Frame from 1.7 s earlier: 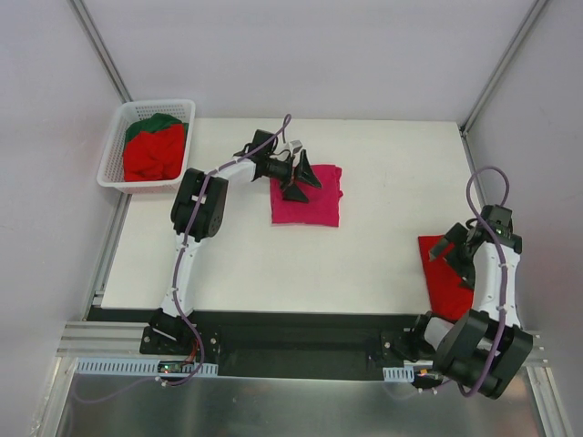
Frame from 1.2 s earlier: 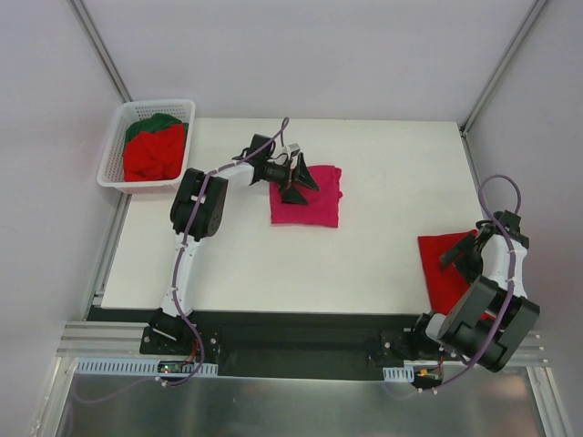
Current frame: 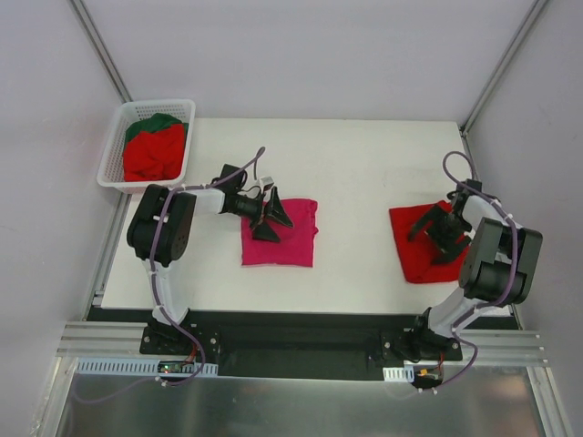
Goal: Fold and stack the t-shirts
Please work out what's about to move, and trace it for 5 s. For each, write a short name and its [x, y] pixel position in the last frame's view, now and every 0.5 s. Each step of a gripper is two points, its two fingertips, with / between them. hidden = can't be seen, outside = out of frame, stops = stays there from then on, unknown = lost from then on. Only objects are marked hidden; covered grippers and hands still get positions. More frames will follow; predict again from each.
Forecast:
folded red t-shirt: [431, 243] [400, 233] [374, 228] [380, 246] [382, 249] [379, 247] [375, 244] [372, 241] [371, 238] stops
robot's left gripper: [281, 238]/[294, 224] [280, 236]/[293, 222] [280, 233]/[294, 220] [281, 228]/[295, 215] [282, 223]/[295, 211] [264, 219]/[276, 204] [255, 212]/[267, 198] [254, 216]/[266, 201] [254, 217]/[266, 202] [251, 213]/[264, 197] [222, 230]/[239, 210]
robot's right gripper: [410, 240]/[432, 261] [369, 217]/[388, 238] [342, 221]/[364, 240] [349, 250]/[375, 266] [343, 219]/[373, 229] [363, 238]/[393, 242] [367, 249]/[397, 254] [357, 243]/[386, 248] [355, 237]/[384, 241] [352, 207]/[380, 212] [305, 221]/[328, 230]

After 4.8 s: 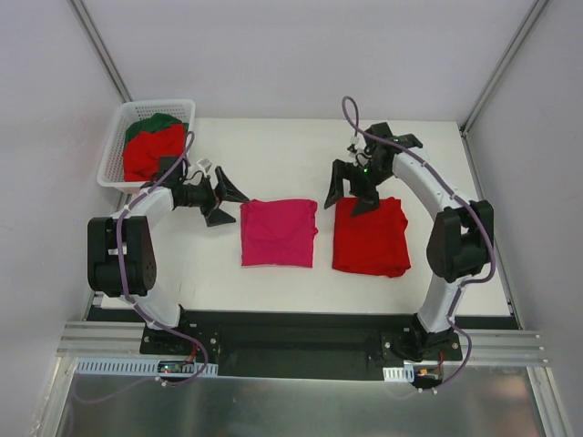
folded red t-shirt: [371, 237] [371, 237] [371, 237] [371, 237] [371, 237] [367, 235] [366, 234] [367, 234] [367, 234] [362, 233] [358, 231]
robot's left gripper: [236, 218]/[249, 199] [218, 235]/[237, 216] [219, 236]/[238, 218] [225, 226]/[241, 209] [229, 228]/[243, 211] [232, 232]/[245, 215] [236, 231]/[247, 215] [246, 228]/[255, 212] [250, 230]/[258, 214] stops
robot's right gripper: [326, 207]/[351, 215] [295, 227]/[318, 234] [295, 234]/[316, 244] [297, 222]/[312, 236] [305, 230]/[323, 244] [303, 219]/[316, 234] [302, 217]/[314, 233] [303, 221]/[315, 236] [302, 224]/[314, 238] [295, 221]/[307, 235] [291, 221]/[303, 235]

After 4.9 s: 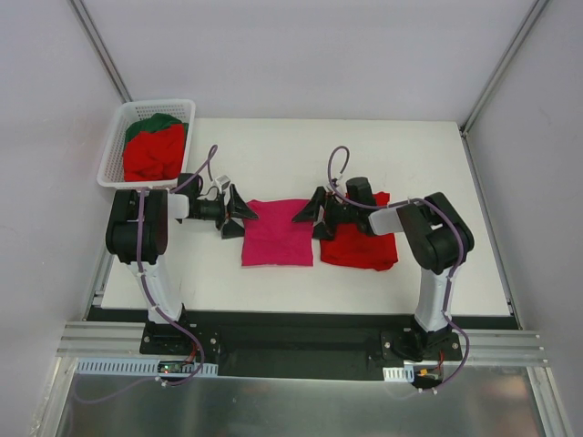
folded pink t-shirt: [279, 233] [279, 233] [277, 235] [278, 231] [279, 215] [287, 204] [304, 191] [327, 190] [339, 191] [352, 193] [359, 199]
robot's left gripper: [250, 232]/[259, 216] [252, 234]/[261, 219] [255, 231]/[256, 230] [255, 229]/[256, 228] [254, 208]/[255, 207] [258, 196]/[258, 195] [277, 178]/[277, 178] [300, 178]/[300, 177] [318, 180]/[319, 179] [331, 178]/[332, 178] [335, 182]/[336, 181]
robot's right gripper: [292, 221]/[303, 235] [291, 222]/[303, 235] [299, 239]/[299, 240] [299, 234]/[299, 234] [302, 215]/[303, 215] [311, 206]/[311, 207] [331, 191]/[332, 191] [355, 187]/[356, 188] [372, 192]/[372, 192] [385, 190]/[385, 191] [385, 197]/[386, 197]

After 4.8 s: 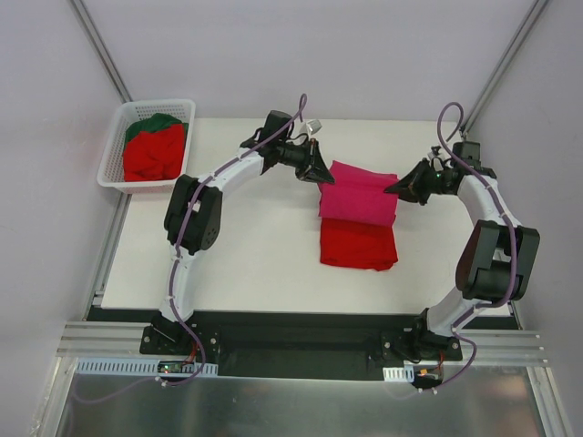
folded pink t-shirt: [359, 194] [359, 205] [359, 215] [359, 219] [359, 222] stops
robot's left gripper: [334, 180]/[335, 180] [336, 187]/[337, 186] [336, 208]/[336, 208] [329, 227]/[338, 220] [319, 238]/[335, 225] [322, 231]/[339, 219] [329, 230]/[346, 219] [323, 244]/[341, 234] [328, 238]/[344, 229] [332, 241]/[346, 234] [335, 250]/[343, 246]
robot's right gripper: [386, 192]/[386, 192] [385, 202]/[385, 203] [385, 212]/[385, 212] [380, 221]/[388, 231] [383, 237]/[399, 250] [386, 245]/[401, 256] [388, 231]/[396, 236] [380, 239]/[388, 244] [376, 241]/[390, 249] [378, 245]/[390, 252] [379, 253]/[389, 259]

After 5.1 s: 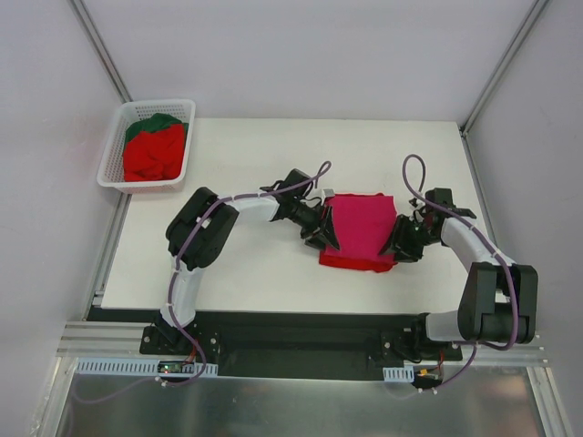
robot's left gripper: [335, 251]/[341, 248] [333, 255]/[336, 253] [332, 256]/[335, 254] [324, 265]/[343, 256] [288, 248]/[308, 238] [279, 239]/[299, 229] [274, 251]/[294, 240] stops
robot's right gripper: [379, 254]/[388, 259] [385, 258]/[385, 258] [388, 259]/[388, 259] [386, 261]/[394, 265] [389, 227]/[418, 237] [348, 213]/[376, 215] [340, 237]/[367, 232] [338, 210]/[367, 204] [348, 245]/[376, 238] [343, 215]/[372, 208] [350, 225]/[379, 217]

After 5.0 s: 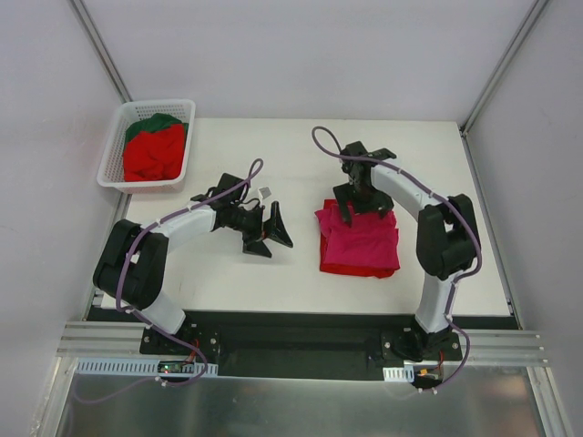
folded pink t-shirt: [360, 234] [360, 230] [360, 227] [360, 226] [360, 226] [360, 226] [360, 226] [360, 226] [360, 226] [357, 224] [356, 222]
folded red t-shirt: [359, 239] [359, 235] [360, 232] [360, 230] [360, 230] [360, 230] [360, 230] [360, 230] [360, 230] [357, 228] [355, 226]
robot's left gripper: [272, 254]/[293, 244] [271, 259]/[291, 248] [271, 260]/[291, 249] [268, 265]/[289, 254] stops
robot's right gripper: [352, 225]/[380, 217] [355, 213]/[383, 206] [356, 206]/[384, 200] [358, 209]/[386, 204] [340, 200]/[368, 196] [321, 213]/[347, 208] [305, 203]/[329, 196] [307, 207]/[332, 201] [328, 191]/[355, 186] [319, 211]/[343, 209] [308, 197]/[332, 195]

